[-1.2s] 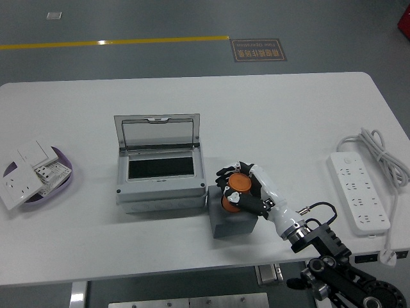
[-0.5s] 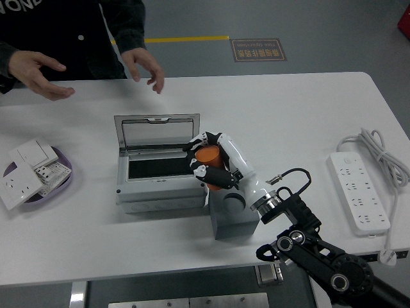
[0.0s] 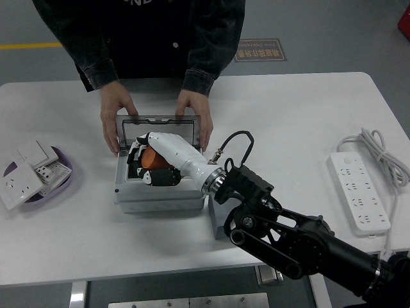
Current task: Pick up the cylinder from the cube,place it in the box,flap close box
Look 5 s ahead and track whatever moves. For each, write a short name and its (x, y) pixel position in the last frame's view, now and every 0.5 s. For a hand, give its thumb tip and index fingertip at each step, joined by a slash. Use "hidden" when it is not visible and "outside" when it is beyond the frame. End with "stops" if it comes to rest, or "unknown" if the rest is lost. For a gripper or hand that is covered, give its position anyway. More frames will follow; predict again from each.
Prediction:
orange cylinder: (160, 159) (167, 164) (170, 166) (167, 168) (166, 171) stops
transparent hinged box lid: (158, 133) (158, 133) (158, 133) (158, 133) (158, 133) (158, 133) (158, 134) (158, 153) (159, 166) stops
white and black robot hand: (139, 171)/(129, 162) (151, 174)/(142, 163) (154, 175)/(143, 161) (144, 177)/(135, 158) (126, 155)/(124, 134) (128, 119)/(130, 97) (148, 126)/(150, 109) (152, 155)/(152, 137) (172, 155)/(171, 137) (234, 120)/(234, 101) (321, 101)/(317, 73)
human hand on the left: (136, 119)/(118, 153) (141, 120)/(116, 155) (141, 118)/(116, 155) (142, 118)/(116, 155) (142, 118)/(116, 155) (142, 118)/(116, 155) (143, 119)/(116, 155) (137, 118)/(116, 154) (105, 100)/(97, 124) (63, 75)/(69, 82) outside
human hand on the right: (178, 119)/(204, 150) (179, 118)/(202, 149) (179, 117)/(202, 149) (179, 117)/(203, 149) (179, 117)/(203, 150) (181, 117)/(203, 150) (182, 118)/(203, 151) (184, 120)/(209, 145) (186, 121)/(213, 141) outside outside

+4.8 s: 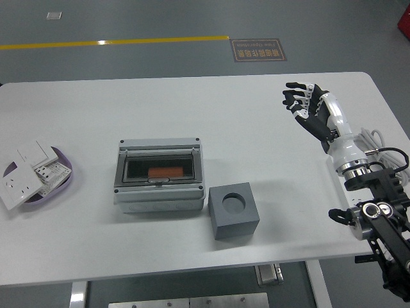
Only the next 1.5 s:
white and black robot hand: (288, 107)/(286, 85) (343, 99)/(338, 68) (352, 102)/(347, 70) (352, 105)/(348, 74)

